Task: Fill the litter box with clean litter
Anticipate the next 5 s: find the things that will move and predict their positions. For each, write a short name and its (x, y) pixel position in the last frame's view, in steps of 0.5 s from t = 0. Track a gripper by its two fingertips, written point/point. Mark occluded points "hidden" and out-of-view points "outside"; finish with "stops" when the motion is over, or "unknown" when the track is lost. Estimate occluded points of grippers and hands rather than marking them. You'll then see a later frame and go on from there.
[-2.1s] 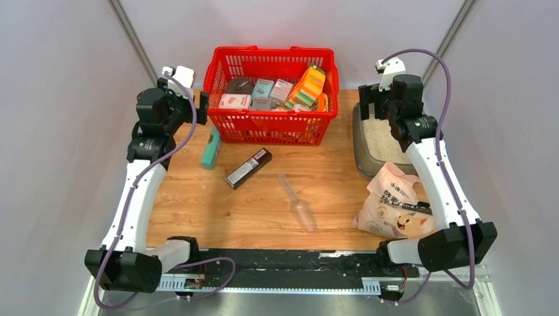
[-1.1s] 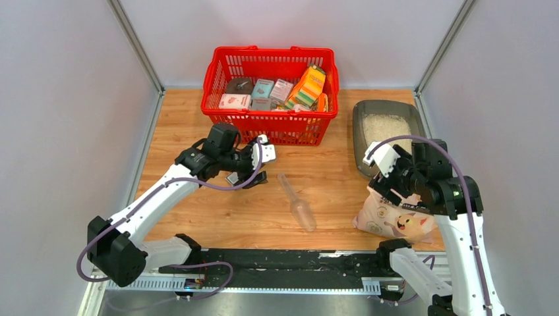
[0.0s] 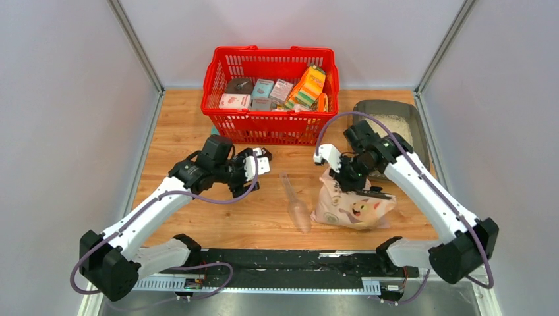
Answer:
pink cat litter bag: (351, 203) (331, 189) (311, 177) (294, 168) stops
clear plastic scoop: (296, 204) (283, 197) (270, 189) (259, 182) stops
black bag clip: (370, 193) (346, 179) (325, 169) (308, 161) (308, 162) (311, 164) (325, 181) (338, 221) stops
robot's left gripper: (252, 169)/(256, 189) (242, 178)/(246, 198) (243, 175)/(248, 196) (252, 157)/(258, 179) (250, 159)/(256, 181) (250, 162)/(255, 183) (249, 162)/(255, 183) (248, 168)/(255, 187) (247, 142)/(262, 155) (258, 143)/(272, 143) (277, 139)/(277, 139)
robot's right gripper: (343, 191)/(343, 191) (293, 169)/(293, 169) (288, 160)/(292, 143) (309, 165)/(310, 147) (308, 160)/(308, 156) (310, 157)/(310, 157) (329, 180)/(329, 180) (338, 218)/(337, 211) (323, 175)/(326, 160) (320, 177)/(327, 157) (320, 169)/(330, 149)

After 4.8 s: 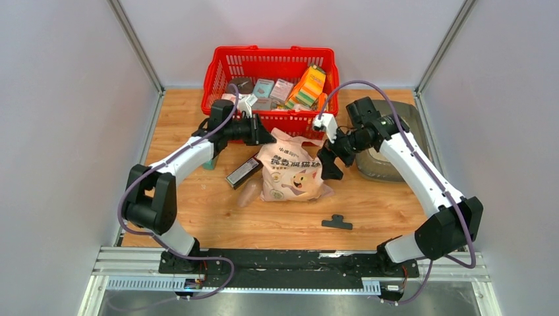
pink cat litter bag: (293, 168) (295, 171) (295, 171) (295, 170) (292, 169) (288, 170) (287, 170) (287, 169) (287, 169) (287, 169) (292, 156)
robot's left gripper: (276, 140)/(276, 140) (271, 147)/(271, 147) (262, 140)/(268, 153) (275, 133)/(277, 151) (275, 146)/(275, 146) (269, 150)/(269, 150) (268, 151)/(268, 151) (267, 149)/(267, 149) (268, 148)/(268, 148) (268, 148)/(268, 148) (272, 141)/(272, 141)
robot's right gripper: (322, 177)/(331, 157) (309, 158)/(317, 139) (297, 151)/(297, 151) (294, 151)/(294, 151) (301, 136)/(311, 119) (304, 145)/(320, 135) (303, 160)/(321, 152) (309, 150)/(332, 144) (313, 150)/(337, 143) (318, 154)/(331, 150) (322, 148)/(322, 148)

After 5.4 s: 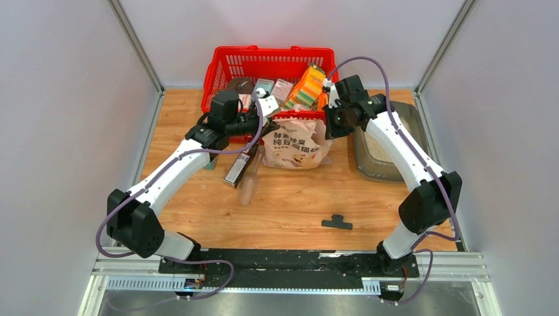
clear plastic scoop: (251, 177) (251, 177) (251, 177) (251, 177) (251, 177) (249, 176) (247, 178) (244, 183) (241, 191) (255, 181) (267, 168)
robot's left gripper: (280, 125)/(280, 125) (277, 103)/(283, 116) (248, 150)/(255, 166) (248, 171)/(257, 179) (244, 173)/(257, 182) (243, 176)/(255, 184) (243, 176)/(255, 185) (238, 183)/(249, 192) (235, 192)/(240, 205) (253, 180)/(250, 193) (262, 165)/(258, 178)
robot's right gripper: (326, 138)/(326, 138) (321, 133)/(336, 131) (320, 124)/(341, 116) (327, 132)/(349, 120) (331, 132)/(355, 119) (334, 130)/(358, 118) (332, 128)/(356, 115) (332, 128)/(355, 115) (323, 143)/(337, 119) (296, 171)/(286, 145) (288, 168)/(279, 152)

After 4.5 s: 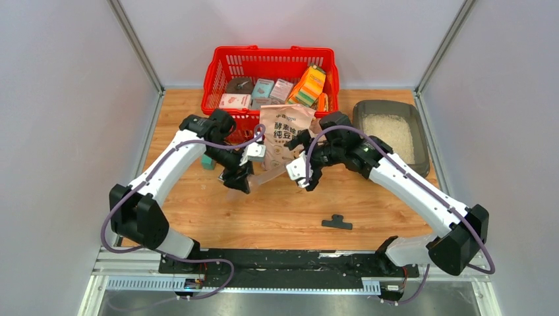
clear plastic scoop: (256, 181) (268, 168) (272, 163) (283, 153) (286, 148) (292, 146) (289, 137) (290, 141) (290, 141) (291, 140) (328, 95)
robot's left gripper: (253, 179)/(250, 192) (262, 164)/(258, 178) (260, 161)/(258, 175) (255, 139)/(259, 160) (271, 135)/(273, 147) (277, 135)/(277, 135) (279, 132)/(279, 132) (287, 135)/(287, 135) (294, 131)/(294, 131) (294, 125)/(298, 133) (268, 95)/(277, 111)
robot's right gripper: (295, 172)/(285, 146) (288, 168)/(279, 152) (285, 160)/(282, 153) (305, 159)/(304, 151) (302, 157)/(302, 150) (304, 154)/(304, 142) (319, 117)/(330, 106) (309, 119)/(316, 114) (309, 125)/(314, 122) (311, 125)/(312, 124) (344, 90)/(346, 87)

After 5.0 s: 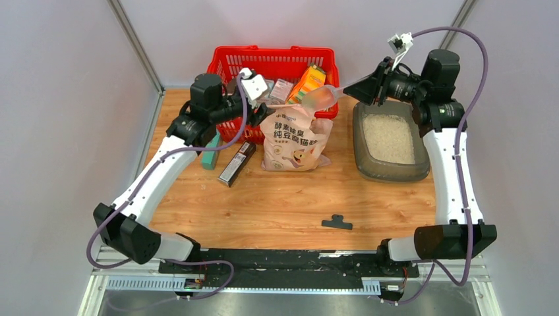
pink cat litter bag: (293, 139) (293, 139) (294, 142) (294, 146) (295, 149) (294, 148) (294, 148) (290, 150) stops
clear plastic scoop: (328, 95) (336, 102) (334, 114) (326, 130) (327, 133) (316, 141) (306, 142) (300, 142) (308, 137) (315, 134) (324, 130)
robot's left gripper: (268, 94)/(277, 111) (287, 109)/(290, 122) (287, 119)/(287, 119) (285, 128)/(285, 128) (286, 135)/(286, 135) (286, 133)/(286, 133) (286, 133)/(286, 133) (285, 133)/(285, 133) (281, 134)/(281, 134) (276, 135)/(276, 135) (277, 136)/(277, 136)
robot's right gripper: (344, 90)/(347, 87) (351, 94)/(355, 92) (348, 101)/(351, 98) (330, 122)/(333, 119) (326, 123)/(331, 122) (318, 138)/(323, 137) (312, 133)/(316, 133) (307, 132)/(311, 133) (316, 122)/(319, 125) (328, 118)/(329, 121) (342, 117)/(342, 121)

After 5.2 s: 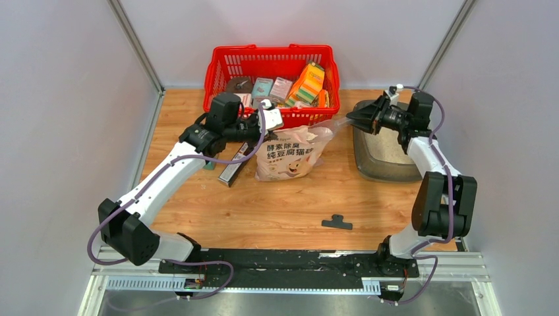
clear plastic scoop: (328, 129) (333, 132) (356, 129) (379, 127) (398, 131) (392, 129) (360, 99) (326, 108) (297, 122) (295, 124) (292, 127)
robot's left gripper: (276, 136)/(276, 136) (276, 135)/(276, 135) (276, 135)/(276, 135) (276, 135)/(276, 135) (277, 136)/(277, 136) (277, 136)/(277, 136) (274, 120)/(279, 136) (280, 103)/(288, 120) (290, 105)/(296, 120) (293, 115)/(293, 115) (293, 119)/(293, 119)
robot's right gripper: (348, 115)/(347, 118) (358, 116)/(358, 119) (387, 113)/(386, 116) (410, 114)/(409, 117) (422, 125)/(423, 129) (407, 128)/(412, 130) (374, 98)/(379, 95) (324, 106)/(326, 103) (314, 106)/(316, 104) (312, 106)/(313, 104) (309, 117)/(314, 111)

